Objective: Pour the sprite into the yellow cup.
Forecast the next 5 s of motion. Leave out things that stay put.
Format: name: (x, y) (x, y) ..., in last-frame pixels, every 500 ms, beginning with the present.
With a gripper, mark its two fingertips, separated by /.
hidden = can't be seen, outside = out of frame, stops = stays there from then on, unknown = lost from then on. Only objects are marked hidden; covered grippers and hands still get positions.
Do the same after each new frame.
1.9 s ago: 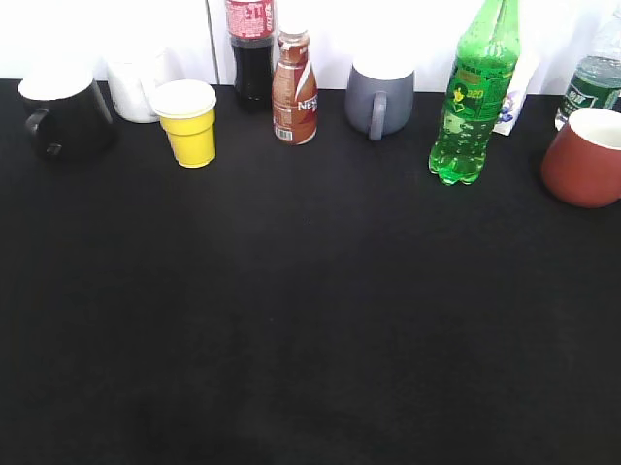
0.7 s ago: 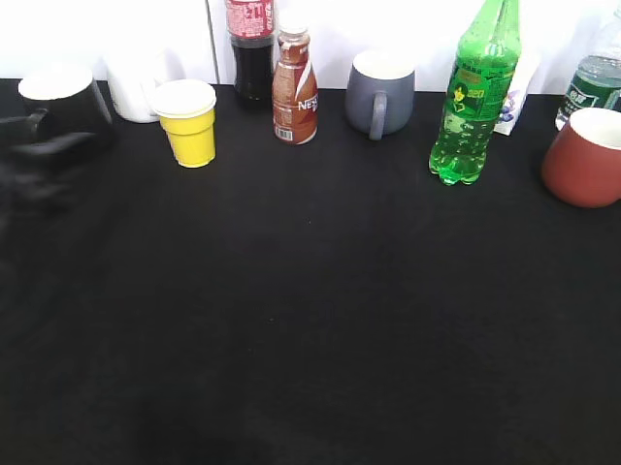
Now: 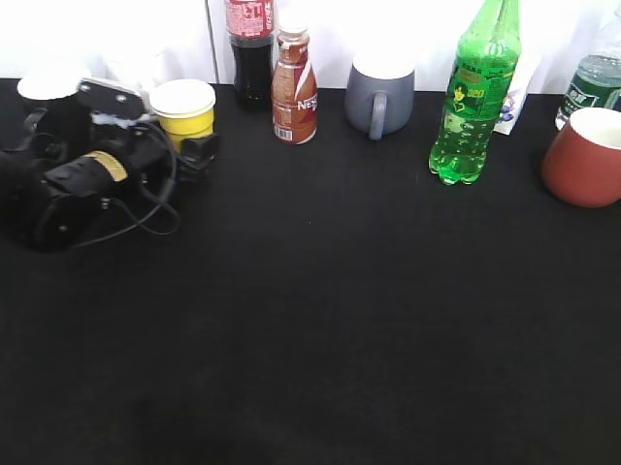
yellow paper cup: (186, 123) (184, 121) (170, 128) (163, 133) (164, 134) (166, 135) (190, 150) (230, 179) (241, 196) (241, 197) (240, 192)
green Sprite bottle: (475, 93) (475, 93) (475, 93) (475, 93) (475, 93) (474, 93) (449, 94) (399, 108) (381, 121) (390, 108) (396, 97)
robot's left gripper: (173, 132)/(214, 142) (187, 118)/(223, 127) (189, 104)/(214, 113) (183, 129)/(208, 146) (184, 130)/(208, 147) (184, 130)/(209, 147) (192, 137)/(215, 155) (260, 172)/(281, 197) (255, 191)/(276, 214) (255, 190)/(276, 214) (257, 184)/(277, 208)
robot's right gripper: outside outside outside outside (448, 118)/(512, 118) (439, 123)/(495, 125) (450, 113)/(489, 109) (380, 150)/(407, 117) (395, 139)/(410, 99) (412, 108)/(424, 68) (421, 85)/(430, 44)

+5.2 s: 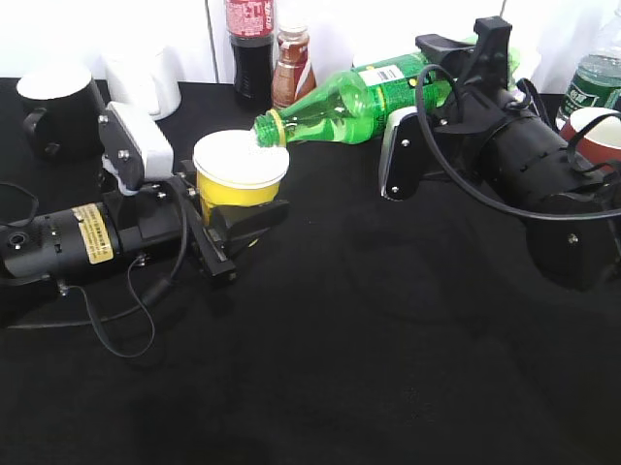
yellow paper cup: (240, 191) (236, 178) (211, 145) (187, 115) (187, 117) stops
green Sprite bottle: (398, 93) (403, 77) (424, 67) (445, 62) (456, 72) (466, 83) (469, 87) stops
robot's left gripper: (257, 184)/(278, 208) (257, 180)/(278, 204) (177, 114)/(204, 124) (198, 112)/(222, 120) (176, 147)/(213, 155) (76, 92)/(128, 104) (74, 97)/(125, 110) outside/(53, 349) outside outside outside
robot's right gripper: (422, 83)/(431, 42) (401, 88)/(423, 47) (401, 74)/(440, 64) (403, 84)/(441, 78) (422, 81)/(462, 79) (441, 108)/(475, 108) (439, 127)/(491, 127) (523, 211)/(591, 201) outside outside outside

